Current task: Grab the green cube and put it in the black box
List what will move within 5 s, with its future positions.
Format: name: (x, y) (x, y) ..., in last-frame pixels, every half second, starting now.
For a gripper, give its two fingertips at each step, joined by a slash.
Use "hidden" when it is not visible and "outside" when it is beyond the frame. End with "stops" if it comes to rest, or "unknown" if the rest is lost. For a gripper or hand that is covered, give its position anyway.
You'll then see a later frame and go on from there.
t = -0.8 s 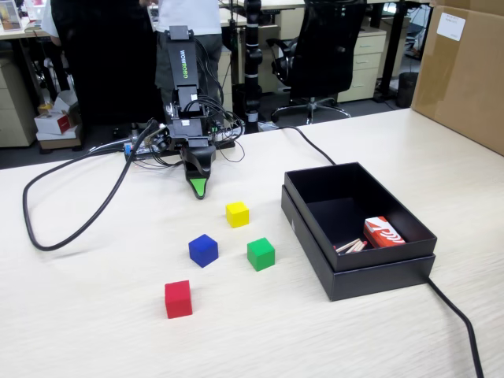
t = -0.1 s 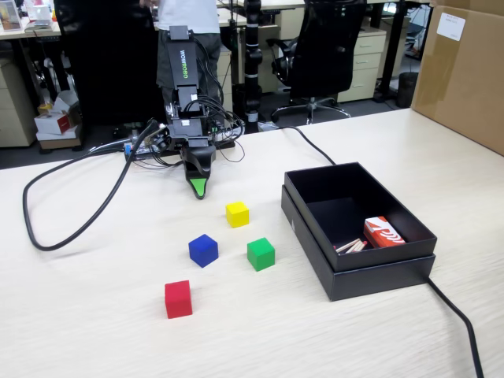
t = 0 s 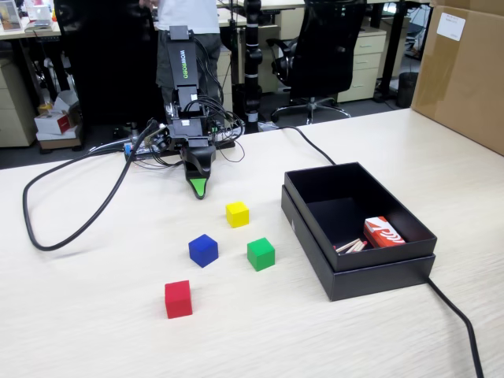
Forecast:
green cube: (261, 254) (261, 254) (261, 254) (261, 254) (261, 254) (261, 254) (261, 254) (261, 254) (261, 254) (259, 250) (290, 192)
black robot gripper: (200, 198)/(200, 178) (200, 198)/(200, 178) (200, 198)/(200, 178) (200, 198)/(200, 178) (207, 186)/(208, 171) (223, 186)/(228, 181) (242, 216)/(252, 219) (259, 245)/(274, 256) (257, 248)/(270, 263) (256, 248)/(267, 262) (289, 195)/(302, 204)

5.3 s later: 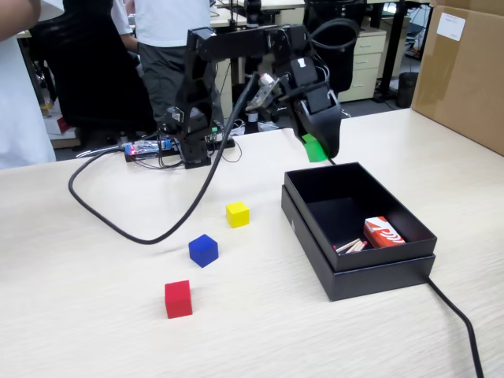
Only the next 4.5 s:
green cube: (317, 147) (320, 202) (319, 213) stops
black robot gripper: (315, 153)/(332, 158) (318, 204)/(335, 208) (316, 212)/(335, 220) (316, 193)/(340, 196) (286, 163)/(307, 157) (210, 165)/(220, 158) (208, 180)/(216, 168) (206, 195)/(212, 179) stops

